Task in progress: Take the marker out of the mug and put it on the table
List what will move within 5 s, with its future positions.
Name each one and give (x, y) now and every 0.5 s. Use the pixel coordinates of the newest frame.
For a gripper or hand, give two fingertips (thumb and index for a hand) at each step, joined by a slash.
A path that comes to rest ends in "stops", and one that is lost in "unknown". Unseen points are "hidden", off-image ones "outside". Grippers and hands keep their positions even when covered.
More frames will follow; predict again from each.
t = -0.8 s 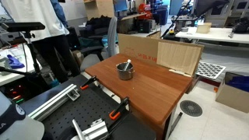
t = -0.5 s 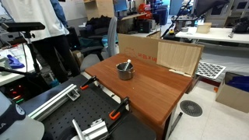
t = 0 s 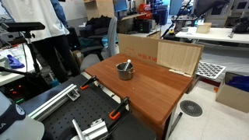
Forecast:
gripper: outside/(62, 1) (68, 2)/(67, 6) (92, 19)/(87, 19) (111, 34)/(103, 33) (119, 47)/(110, 46) (124, 54)/(114, 52) (127, 59)/(117, 57) (130, 65)/(121, 62) (133, 66)/(125, 63) (132, 67)/(129, 66) (131, 67)/(129, 67)

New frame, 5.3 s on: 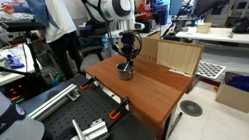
white marker with black cap: (126, 66) (129, 51) (133, 50) (138, 59) (143, 68) (145, 76) (148, 80) stops
human hand on the left: (2, 5)/(0, 10) (4, 1)/(3, 6) (7, 4)/(7, 9) outside (1, 1)/(2, 5) (2, 2)/(2, 7) (1, 2)/(2, 6) (8, 4)/(7, 9) (8, 18)/(6, 21) (8, 32)/(4, 35) (8, 47)/(3, 48)
human hand on the right: (42, 37)/(42, 39) (46, 40)/(47, 44) (42, 51)/(42, 54) (41, 52)/(41, 55) (47, 46)/(51, 49) (46, 46)/(49, 50) (46, 46)/(49, 50) (41, 46)/(41, 49) (39, 48)/(39, 51) (37, 50)/(37, 54) (35, 52)/(35, 56)
gripper: (132, 65)/(130, 64) (135, 46)/(133, 46) (141, 47)/(139, 45) (145, 57)/(144, 55) (150, 67)/(148, 66) (151, 76)/(150, 74) (154, 80)/(151, 77) (158, 80)/(151, 74) (161, 75)/(153, 68) (162, 56)/(152, 49) (159, 56)/(150, 49)

